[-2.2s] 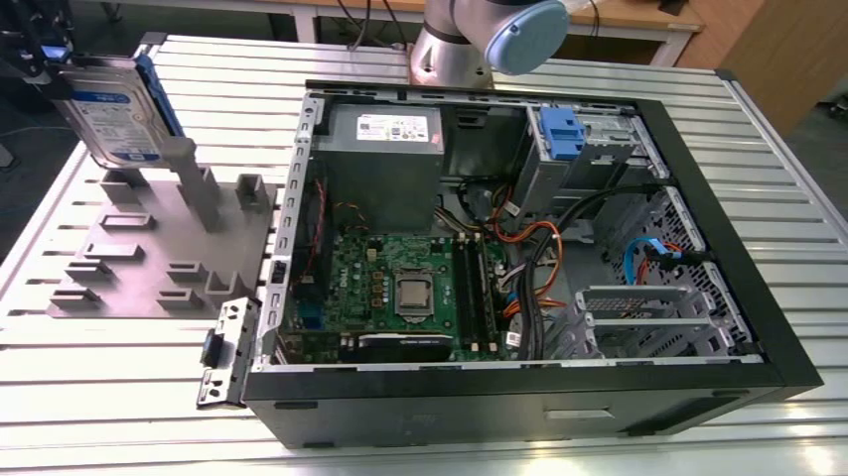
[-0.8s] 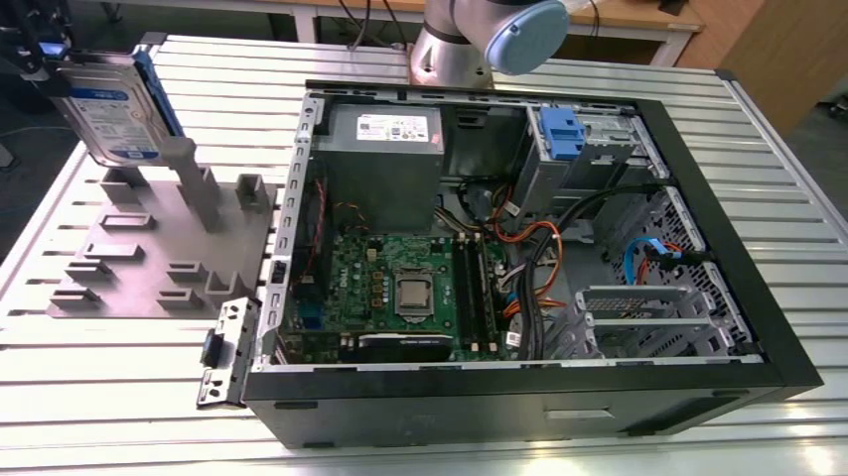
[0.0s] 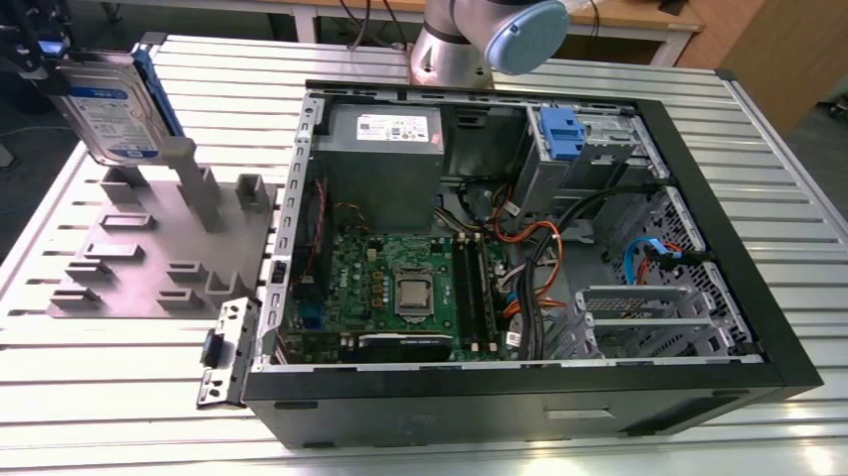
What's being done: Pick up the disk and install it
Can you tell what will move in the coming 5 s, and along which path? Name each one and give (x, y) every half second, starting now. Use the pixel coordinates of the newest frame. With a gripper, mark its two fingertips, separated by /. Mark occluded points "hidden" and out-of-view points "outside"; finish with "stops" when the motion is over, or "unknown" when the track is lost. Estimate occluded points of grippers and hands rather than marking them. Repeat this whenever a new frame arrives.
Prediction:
gripper: (73, 74)/(61, 91) (73, 74)/(61, 91) (72, 72)/(60, 89) (71, 71)/(59, 88) (70, 70)/(58, 86) (69, 68)/(57, 84) (68, 66)/(56, 83) (67, 64)/(55, 81) stops

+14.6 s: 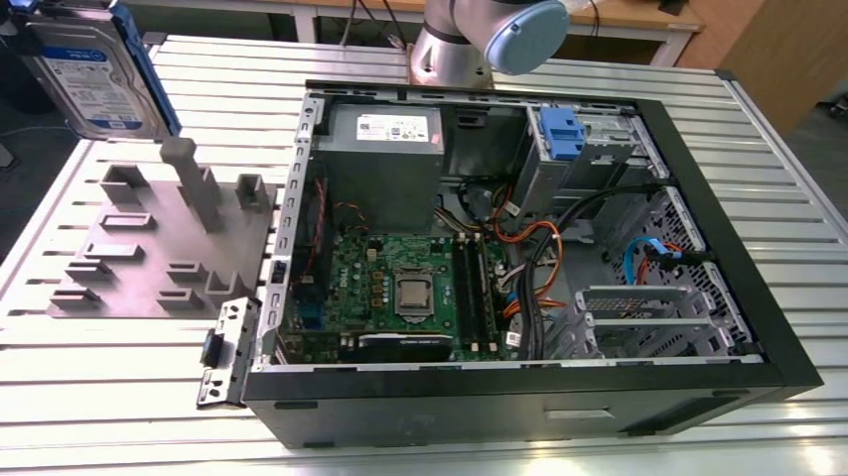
hard disk in blue caddy: (102, 75) (101, 74) (101, 73) (100, 72) (99, 71) (99, 70) (98, 68) (96, 65) (93, 60) (90, 56) (88, 52)
gripper: (49, 36)/(36, 52) (49, 34)/(35, 51) (48, 33)/(34, 50) (47, 32)/(33, 49) (46, 31)/(32, 47) (46, 30)/(32, 47) (44, 27)/(30, 44) (42, 23)/(27, 40) (38, 17)/(24, 34) (34, 11)/(19, 28) (31, 6)/(16, 23)

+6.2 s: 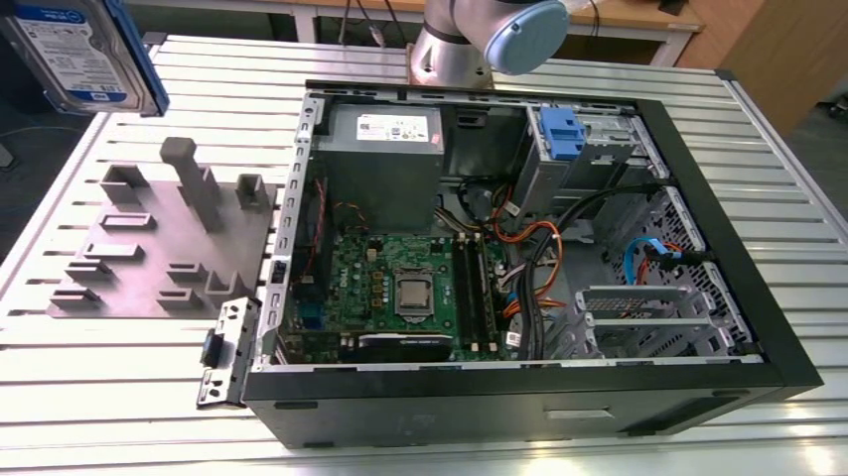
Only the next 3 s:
gripper: outside/(10, 12) outside/(7, 9) outside/(5, 6) outside/(3, 3) outside/(1, 0) stops

